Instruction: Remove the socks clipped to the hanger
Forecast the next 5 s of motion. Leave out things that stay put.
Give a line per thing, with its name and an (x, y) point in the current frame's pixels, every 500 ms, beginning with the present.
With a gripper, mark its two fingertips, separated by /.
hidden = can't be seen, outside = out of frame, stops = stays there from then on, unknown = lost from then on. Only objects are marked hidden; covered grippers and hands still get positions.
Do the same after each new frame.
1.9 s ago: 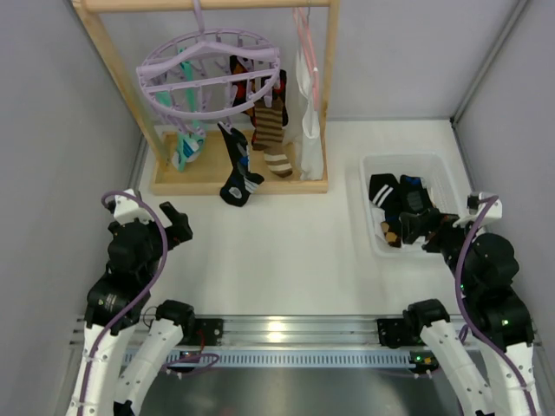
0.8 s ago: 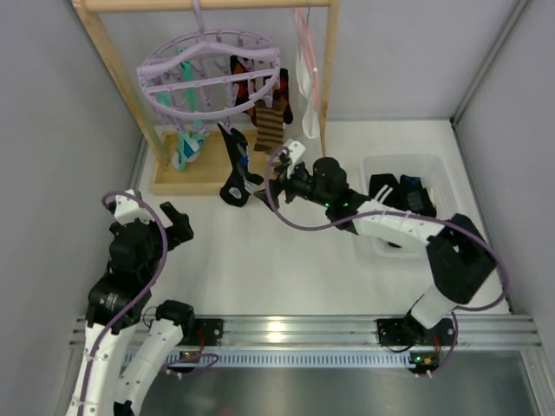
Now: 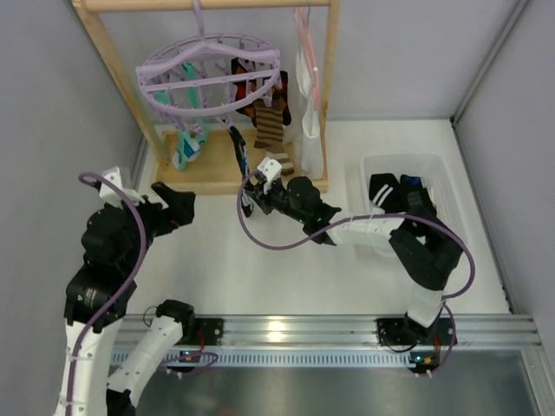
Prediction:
black sock with blue markings: (244, 172) (244, 178) (235, 186) (235, 189) (239, 190) (258, 199) (315, 199) (401, 180) (401, 191) stops
brown striped sock: (272, 135) (274, 144) (274, 146) (274, 146) (273, 146) (273, 140) (278, 133) (283, 126) (280, 133) (277, 134) (276, 139)
red and orange argyle sock: (279, 102) (282, 111) (278, 106) (280, 111) (279, 110) (281, 106) (278, 105) (267, 107) (280, 103) (272, 109) (280, 107)
red and orange argyle sock: (246, 93) (249, 95) (252, 100) (253, 100) (253, 100) (253, 99) (247, 94) (234, 90) (248, 92) stops
robot's left gripper: (162, 203)/(193, 193) (189, 140)/(221, 130) (210, 138)/(248, 132) (213, 127)/(246, 121) (206, 127)/(234, 121) (220, 125)/(229, 123) (222, 131)/(245, 127) (195, 169)/(231, 168) (161, 209)/(196, 203) (150, 219)/(185, 207) (149, 220)/(183, 207)
robot's right gripper: (246, 190)/(247, 190) (238, 200)/(239, 200) (234, 210)/(234, 210) (236, 215)/(237, 215) (238, 214)/(238, 214) (247, 222)/(247, 222) (308, 216)/(309, 215) (412, 166)/(413, 167) (378, 203)/(410, 206) (348, 178)/(378, 172) (273, 196)/(295, 179)

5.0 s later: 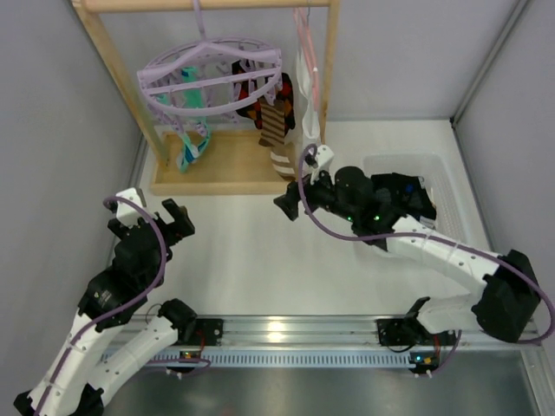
brown striped sock: (276, 139) (274, 139) (274, 139) (267, 141) (241, 158) (216, 169) (205, 175) (204, 177) (213, 200) (267, 212) (365, 198)
red and orange argyle sock: (280, 107) (279, 107) (278, 107) (277, 110) (276, 120) (272, 136) (267, 143) (266, 140) (265, 141) (269, 137) (274, 132)
red and orange argyle sock: (248, 95) (247, 95) (247, 95) (246, 95) (259, 102) (271, 111) (276, 114) (276, 116) (277, 117) (277, 116) (272, 114)
teal patterned sock: (184, 135) (184, 135) (183, 135) (183, 135) (193, 120) (193, 112) (193, 108) (193, 107) (193, 106) (191, 108) (192, 115)
teal patterned sock: (195, 109) (194, 109) (194, 109) (193, 109) (202, 103) (218, 101) (226, 100) (227, 100) (227, 100) (225, 101) (222, 106)
robot's left gripper: (149, 220)/(183, 207) (151, 219)/(185, 208) (154, 219)/(188, 208) (159, 197)/(193, 189) (197, 135)/(235, 130) (184, 134)/(224, 129) (179, 133)/(217, 128) (185, 132)/(212, 128) (196, 128)/(205, 126) (190, 134)/(213, 131) (170, 186)/(207, 182)
robot's right gripper: (275, 199)/(297, 182) (260, 160)/(283, 149) (267, 148)/(284, 140) (267, 157)/(267, 156) (241, 181)/(241, 181) (218, 191)/(219, 191) (214, 195)/(214, 194) (211, 197)/(212, 196) (212, 201)/(212, 201) (259, 214)/(259, 214) (382, 177)/(382, 176)

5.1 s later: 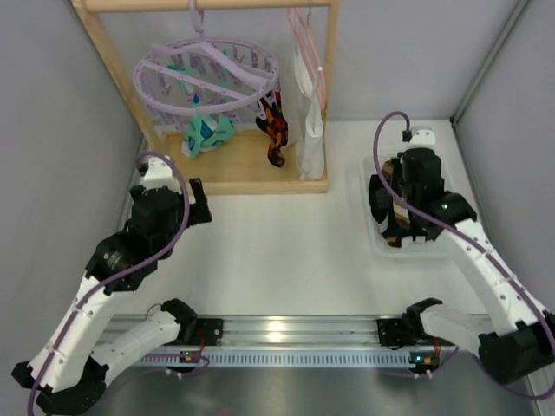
red and orange argyle sock: (275, 132) (276, 132) (275, 132) (275, 134) (272, 135) (260, 145) (233, 166) (221, 172) (212, 176) (215, 177) (213, 180)
red and orange argyle sock: (270, 113) (269, 113) (270, 113) (271, 112) (272, 111) (272, 114) (271, 124) (269, 138) (266, 149) stops
teal patterned sock: (193, 117) (193, 117) (193, 117) (193, 117) (193, 115) (195, 113) (207, 104) (215, 104) (222, 104) stops
teal patterned sock: (221, 108) (220, 108) (221, 108) (222, 108) (223, 107) (225, 107) (236, 108) (244, 112) (251, 114) stops
purple round clip hanger: (206, 76) (207, 76) (207, 76) (205, 76) (205, 76) (203, 76) (197, 75) stops
robot's left gripper: (168, 202)/(205, 197) (158, 224)/(193, 216) (156, 225)/(190, 216) (154, 225)/(188, 215) (154, 225)/(189, 215) (154, 215)/(188, 205) (170, 129)/(209, 121) (179, 131)/(220, 128) (200, 134)/(231, 133) (208, 141)/(234, 140) (198, 126)/(227, 123)
robot's right gripper: (398, 176)/(399, 176) (389, 206)/(399, 207) (392, 170)/(425, 175) (279, 185)/(301, 174) (257, 152)/(278, 144) (268, 156)/(268, 156) (234, 183)/(235, 183) (217, 189)/(217, 188) (214, 194)/(215, 194) stops

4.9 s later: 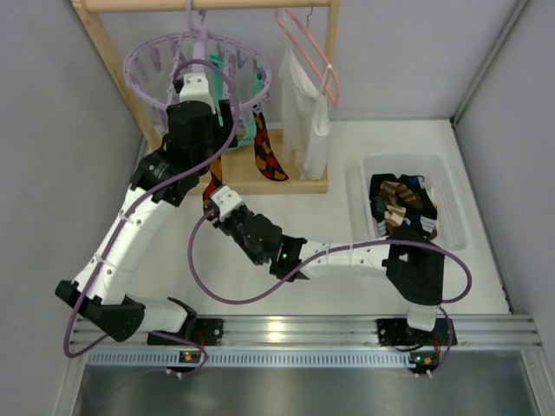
red and orange argyle sock: (213, 180) (213, 180) (232, 218) (340, 185) (396, 192) (402, 192) (406, 191) stops
red and orange argyle sock: (267, 149) (268, 147) (263, 146) (287, 139) (271, 126) (287, 130) (269, 132) (278, 140) (266, 146) (266, 146) (249, 157)
teal patterned sock: (223, 102) (223, 102) (222, 102) (215, 111) (211, 107) (210, 107) (213, 109) (219, 110) (219, 108) (219, 108) (230, 112)
robot's left gripper: (198, 129)/(228, 126) (209, 121)/(223, 120) (209, 123)/(223, 122) (162, 158)/(199, 150) (169, 205)/(203, 200) (165, 218)/(198, 212) (160, 219)/(193, 212) (157, 220)/(191, 211) (158, 220)/(191, 211) (159, 219)/(193, 210) (155, 142)/(189, 140)
robot's right gripper: (216, 198)/(216, 197) (215, 199)/(216, 198) (233, 209)/(233, 209) (340, 175)/(341, 175) (399, 183)/(400, 183) (391, 194)/(410, 198) (357, 165)/(385, 161) (277, 165)/(299, 153) (264, 160)/(285, 150) (269, 161)/(270, 161) (237, 185)/(237, 184)

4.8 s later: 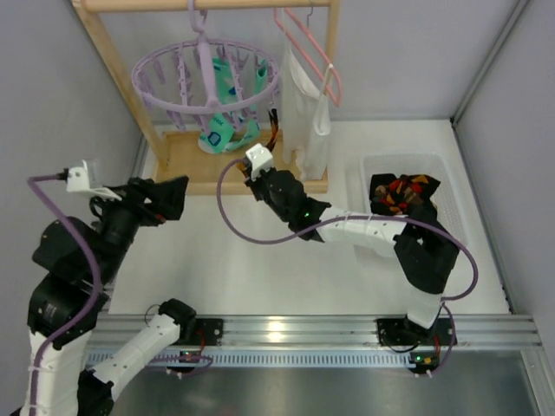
red and orange argyle sock: (263, 151) (227, 166) (204, 178) (206, 180) (211, 179) (211, 176) (227, 200) (265, 219) (354, 195) (408, 184) (412, 183)
teal patterned sock: (222, 108) (244, 119) (261, 128) (266, 132) (266, 131) (267, 130) (267, 130) (269, 127) (267, 126) stops
teal patterned sock: (255, 111) (244, 117) (241, 121) (246, 121) (245, 121) (243, 121) (243, 121) (247, 121) (245, 119) stops
robot's left gripper: (153, 179)/(186, 175) (185, 125)/(223, 121) (178, 129)/(218, 126) (197, 133)/(231, 131) (198, 135)/(227, 132) (200, 123)/(221, 121) (210, 122)/(218, 121) (200, 130)/(224, 127) (188, 167)/(220, 165) (169, 200)/(201, 199) (162, 219)/(195, 215)
robot's right gripper: (249, 171)/(250, 171) (211, 198)/(211, 198) (193, 207)/(193, 206) (203, 217)/(204, 216) (202, 214)/(202, 213) (201, 216)/(202, 216) (205, 217)/(206, 217) (262, 223)/(262, 222) (374, 179)/(375, 179) (400, 198)/(401, 198) (398, 176)/(418, 182)

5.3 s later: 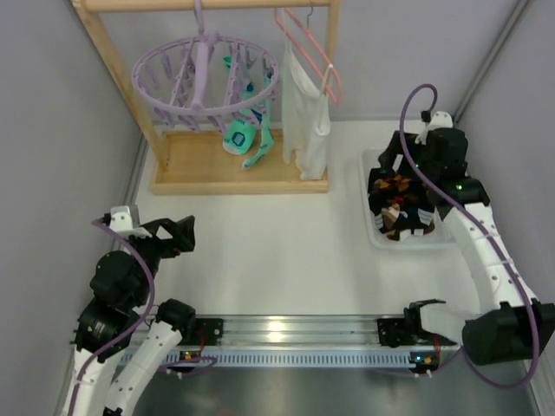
teal patterned sock: (264, 128) (264, 128) (265, 128) (267, 129) (273, 131) (287, 137) (253, 178) (233, 179) (222, 181) (210, 182) (202, 185)
teal patterned sock: (241, 115) (242, 116) (244, 117) (246, 118) (247, 118) (250, 119) (260, 129) (271, 146) (269, 148) (267, 149) (265, 150)
robot's left gripper: (159, 220)/(192, 216) (154, 221)/(187, 215) (154, 221)/(187, 215) (155, 222)/(187, 217) (156, 222)/(188, 217) (184, 196)/(211, 207) (205, 148)/(229, 156) (202, 143)/(234, 140) (197, 143)/(228, 137) (177, 125)/(214, 118) (181, 130)/(216, 129)
robot's right gripper: (380, 157)/(406, 160) (275, 173)/(293, 164) (251, 152)/(272, 150) (253, 138)/(272, 137) (274, 143)/(274, 143) (281, 153)/(282, 153) (249, 205)/(249, 205) (232, 216)/(232, 215) (228, 217)/(228, 217) (206, 219)/(206, 218) (195, 220)/(195, 220)

